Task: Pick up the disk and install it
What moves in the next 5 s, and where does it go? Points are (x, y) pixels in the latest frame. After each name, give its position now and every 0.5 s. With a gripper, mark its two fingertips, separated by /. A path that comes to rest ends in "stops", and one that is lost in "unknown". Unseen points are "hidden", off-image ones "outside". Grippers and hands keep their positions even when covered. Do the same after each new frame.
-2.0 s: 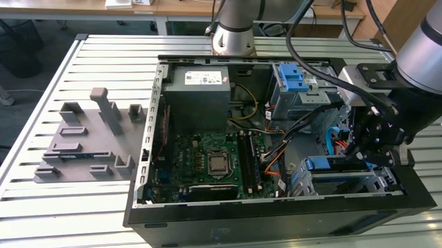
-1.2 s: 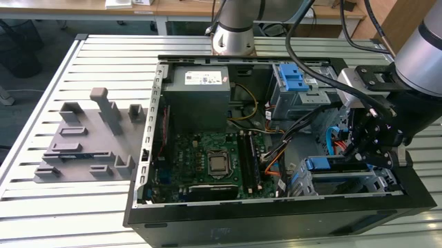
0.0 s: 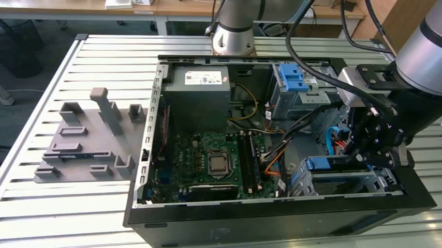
gripper: (351, 154)/(354, 161) (353, 151)/(356, 158) (353, 152)/(356, 157) (354, 154)/(355, 155) (354, 154)/(354, 155) (353, 154)/(353, 155) (352, 155)/(352, 155) (352, 154)/(352, 154) (352, 153)/(352, 153) (347, 153)/(347, 153) (348, 150)/(348, 150)

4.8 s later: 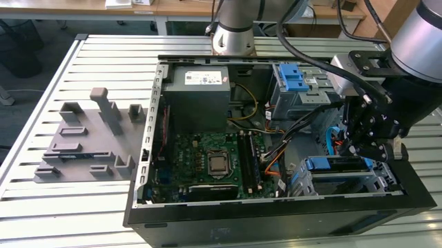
gripper: (347, 152)/(347, 152) (348, 148)/(348, 148) (342, 148)/(342, 148) (344, 144)/(344, 144) (344, 139)/(344, 139) (342, 133)/(342, 133) (343, 128)/(343, 128) (341, 127)/(341, 127) (339, 126)/(341, 132) (338, 128)/(341, 135) (337, 131)/(341, 138)

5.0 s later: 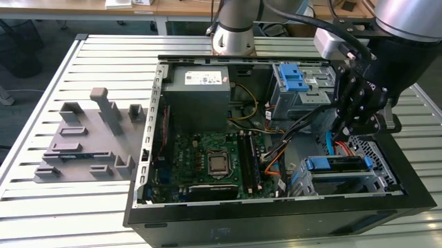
gripper: (337, 131)/(341, 138) (338, 135)/(340, 138) (335, 129)/(336, 132) (334, 132)/(336, 135) (335, 134)/(336, 137) (334, 135)/(336, 138) (334, 140)/(335, 143) (335, 147)/(336, 150) (335, 147)/(336, 150) (336, 150)/(337, 153) (336, 152)/(337, 155)

